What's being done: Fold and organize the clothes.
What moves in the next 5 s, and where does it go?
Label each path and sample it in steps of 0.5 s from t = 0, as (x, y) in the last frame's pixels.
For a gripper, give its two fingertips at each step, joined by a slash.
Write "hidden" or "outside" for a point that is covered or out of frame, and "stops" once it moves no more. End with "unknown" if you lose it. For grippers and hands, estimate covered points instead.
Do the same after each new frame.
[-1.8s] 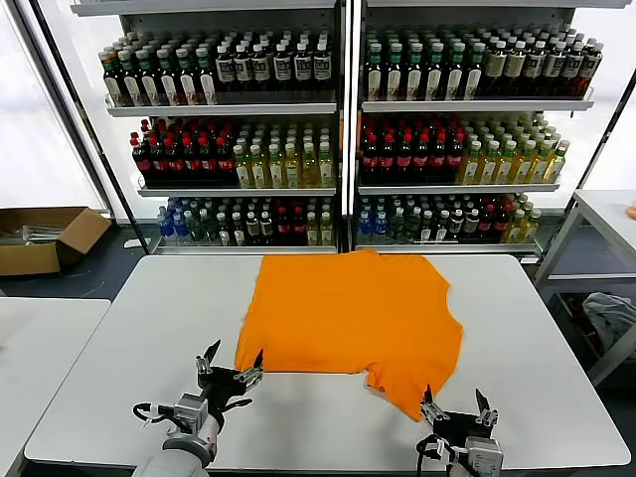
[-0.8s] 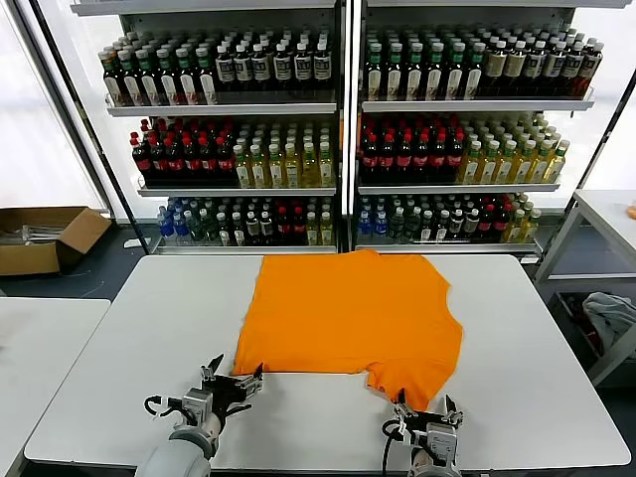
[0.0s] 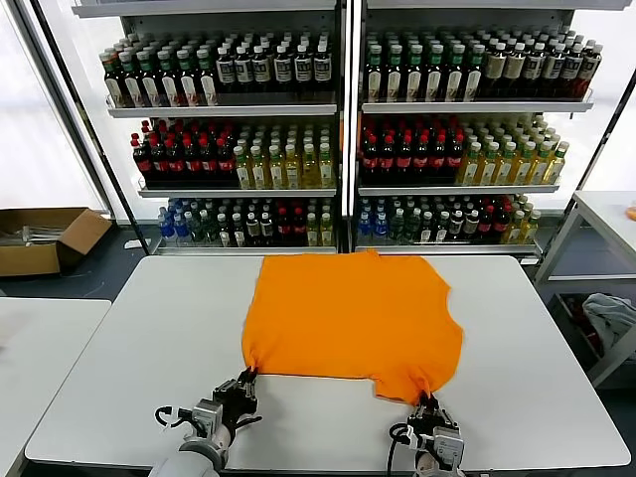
orange T-shirt: (357, 321) (358, 321) (358, 304) (356, 298) (355, 294) (354, 292) stops
robot's left gripper: (254, 373)/(256, 374) (255, 356)/(257, 356) (254, 325)/(256, 326) (255, 300)/(257, 300) (256, 294)/(258, 294) (254, 291)/(256, 291) (239, 292)/(261, 293) (230, 302)/(265, 305) (230, 307)/(265, 311) (233, 313)/(265, 317) (245, 322)/(258, 323)
robot's right gripper: (428, 404)/(425, 404) (438, 372)/(435, 372) (439, 332)/(436, 331) (425, 306)/(423, 306) (420, 292)/(417, 292) (427, 282)/(415, 282) (450, 289)/(416, 285) (474, 317)/(435, 312) (472, 327)/(434, 322) (463, 331)/(434, 326) (449, 336)/(442, 334)

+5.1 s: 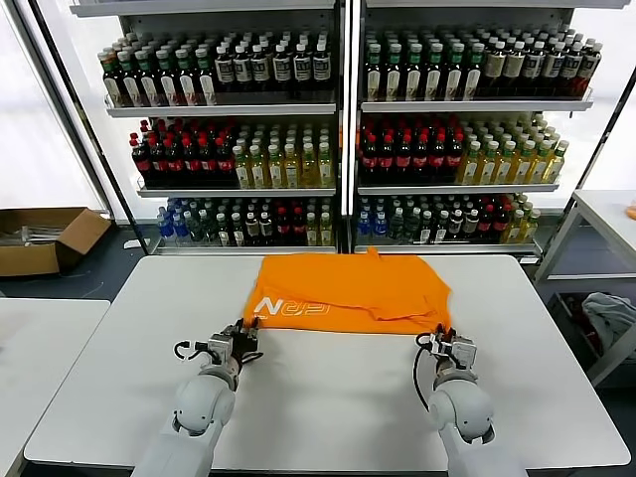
orange T-shirt: (349, 294) (347, 298) (345, 315) (346, 351) (346, 366) stops
robot's left gripper: (247, 324)/(256, 325) (244, 327)/(246, 327) (227, 349)/(229, 349) (225, 408)/(229, 409) (211, 416)/(242, 420) (200, 396)/(245, 401) (198, 375)/(243, 381) (204, 344)/(247, 351) (225, 305)/(261, 314) (229, 294)/(261, 301) (236, 303)/(268, 309)
robot's right gripper: (447, 336)/(444, 336) (453, 335)/(450, 334) (466, 377)/(462, 376) (483, 421)/(470, 419) (491, 424)/(449, 417) (484, 402)/(439, 397) (492, 363)/(448, 357) (483, 320)/(441, 314) (436, 278)/(400, 276) (414, 274)/(381, 273) (408, 287)/(376, 286)

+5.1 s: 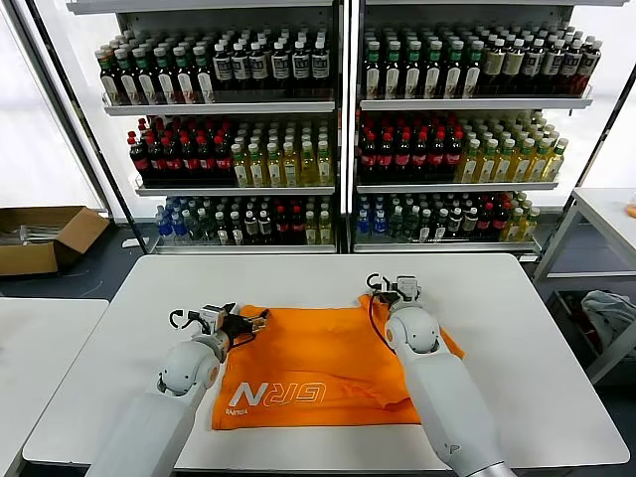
orange T-shirt: (346, 365) (343, 364) (340, 363) (339, 363) (338, 366) (337, 370) (343, 380) stops
robot's left gripper: (237, 304)/(268, 310) (243, 309)/(265, 314) (255, 315)/(259, 316) (257, 312)/(258, 312) (247, 301)/(249, 301) (247, 327)/(249, 327) (245, 351)/(247, 352) (241, 355)/(254, 359) (222, 347)/(258, 358) (213, 357)/(253, 363) (221, 373)/(255, 375)
robot's right gripper: (407, 289)/(374, 289) (403, 297)/(378, 297) (394, 301)/(388, 301) (398, 293)/(395, 293) (403, 280)/(401, 280) (412, 323)/(409, 322) (423, 350)/(420, 349) (423, 360)/(416, 360) (452, 365)/(421, 362) (467, 358)/(423, 353) (471, 354)/(427, 348)

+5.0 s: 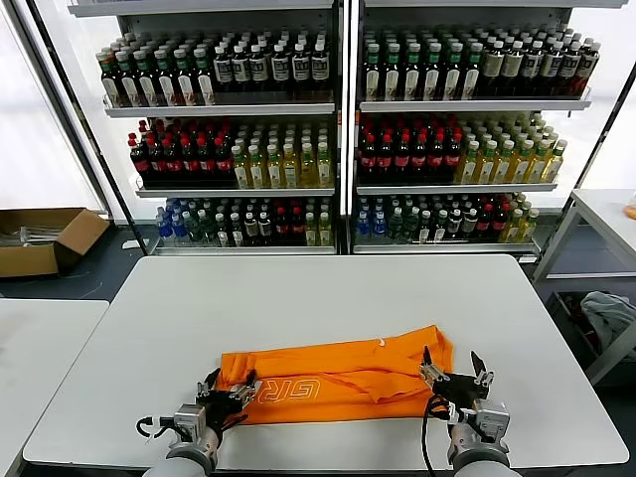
orange T-shirt: (345, 382) (329, 380) (304, 376) (265, 371) (226, 366) (221, 364) (225, 364) stops
robot's left gripper: (221, 373)/(255, 375) (230, 372)/(240, 372) (173, 348)/(175, 348) (94, 315)/(97, 315) (187, 334)/(189, 334) (237, 337)/(240, 337) (253, 335)/(255, 335) (265, 338)/(283, 341) (240, 322)/(276, 320) (179, 335)/(219, 335) (161, 345)/(201, 343)
robot's right gripper: (471, 354)/(427, 348) (472, 352)/(427, 346) (471, 348)/(426, 342) (470, 349)/(425, 343) (468, 358)/(423, 351) (464, 366)/(419, 360) (462, 369)/(417, 362) (462, 371)/(417, 364) (456, 368)/(412, 363) stops

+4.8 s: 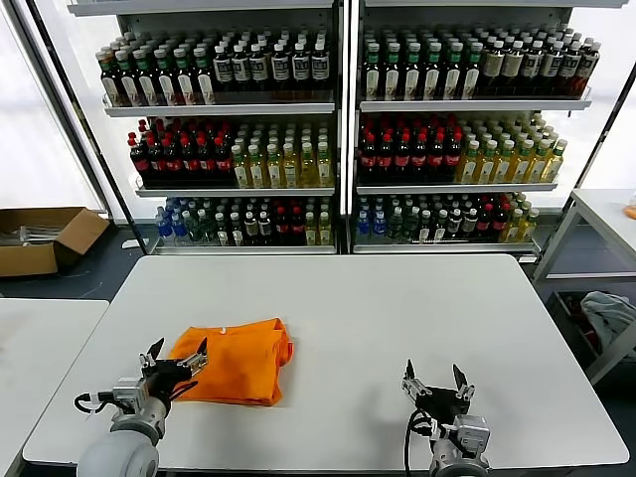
orange T-shirt: (227, 364) (227, 364) (228, 364) (222, 364) (126, 349) (195, 349) (259, 351) (288, 359) (294, 362) stops
robot's left gripper: (165, 339)/(206, 338) (161, 354)/(200, 350) (175, 361)/(197, 357) (174, 353)/(177, 352) (81, 310)/(84, 309) (169, 306)/(173, 307) (299, 326)/(302, 326) (321, 303)/(340, 308) (268, 306)/(307, 315) (219, 318)/(260, 328) (212, 324)/(252, 336)
robot's right gripper: (452, 369)/(408, 364) (450, 370)/(407, 364) (450, 370)/(407, 365) (451, 368)/(408, 363) (447, 366)/(404, 361) (449, 377)/(406, 372) (447, 386)/(404, 382) (437, 387)/(395, 383) (405, 376)/(365, 371) (371, 375)/(338, 365) (344, 385)/(331, 380)

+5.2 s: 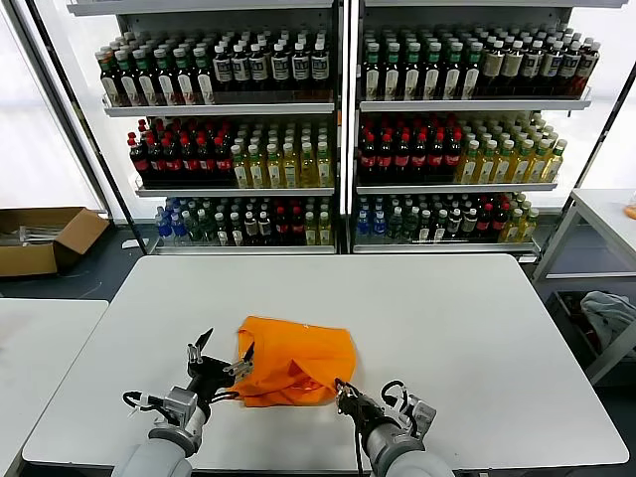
orange T-shirt: (293, 363) (293, 363) (294, 365) (297, 368) (297, 368) (298, 369) (308, 371) (341, 377) (348, 379) stops
robot's left gripper: (214, 329)/(254, 341) (217, 346)/(254, 364) (218, 366)/(252, 388) (223, 372)/(257, 394) (211, 342)/(250, 361) (204, 330)/(245, 346) (203, 329)/(244, 343) (208, 332)/(250, 345) (211, 338)/(254, 350) (214, 344)/(257, 355) (216, 346)/(258, 358)
robot's right gripper: (341, 388)/(332, 384) (348, 384)/(345, 383) (355, 383)/(353, 382) (378, 385)/(372, 383) (369, 368)/(343, 358) (354, 388)/(332, 379) (366, 383)/(363, 382) (404, 384)/(401, 383) (418, 366)/(392, 367) (391, 393)/(350, 402) (389, 409)/(349, 419)

